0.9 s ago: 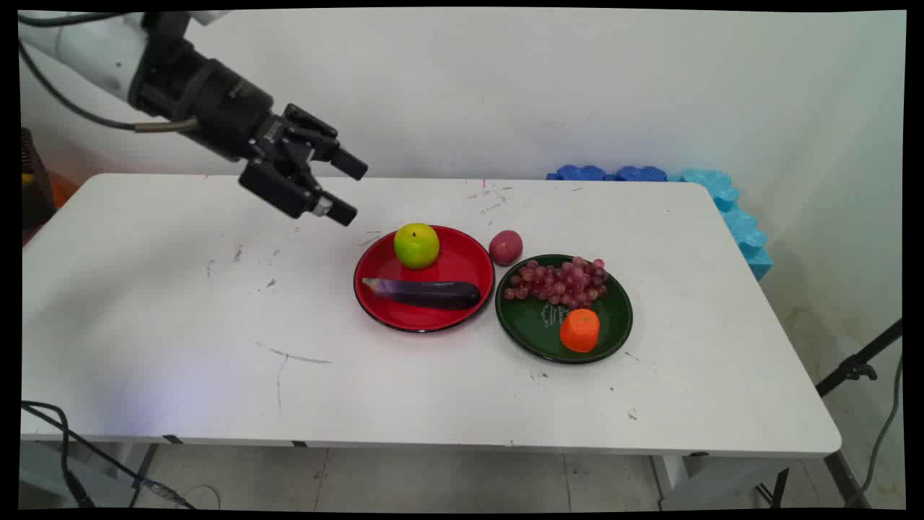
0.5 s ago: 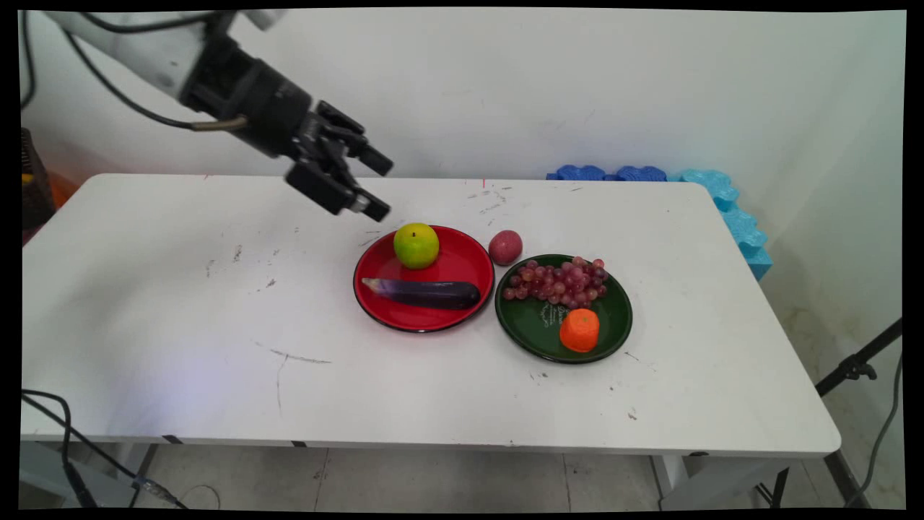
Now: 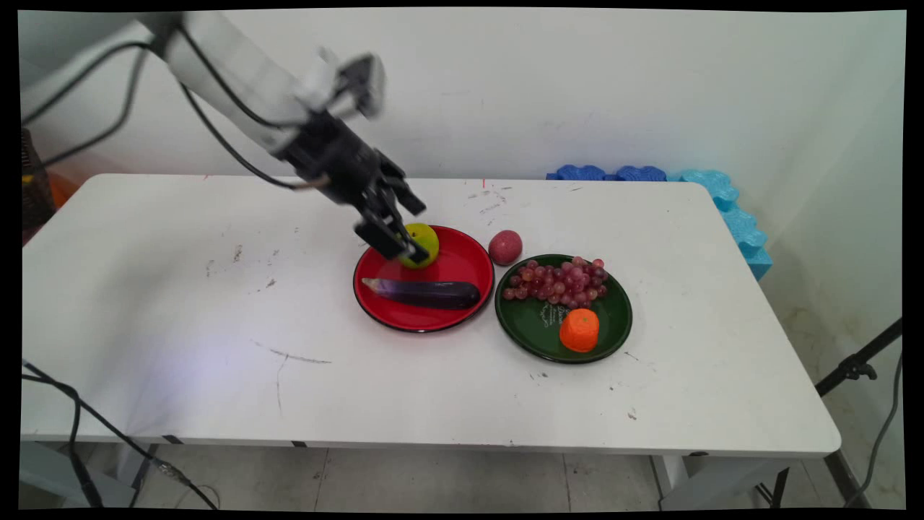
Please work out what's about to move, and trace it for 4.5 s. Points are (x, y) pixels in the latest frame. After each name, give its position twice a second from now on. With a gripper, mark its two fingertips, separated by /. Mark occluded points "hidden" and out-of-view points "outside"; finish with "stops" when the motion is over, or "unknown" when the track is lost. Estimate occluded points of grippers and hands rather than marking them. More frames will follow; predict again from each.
purple eggplant: (424, 293) (424, 293) (424, 293) (429, 284) (438, 268) (456, 268) (472, 319) (484, 365) (491, 393) (492, 400)
robot gripper: (423, 259)/(422, 211) (428, 289)/(429, 249) (434, 305)/(435, 274) (446, 298)/(446, 273) (461, 280)/(461, 258) (480, 280)/(481, 258) (493, 329)/(492, 305) (503, 379)/(499, 352) (508, 409)/(503, 381) (510, 417)/(504, 389)

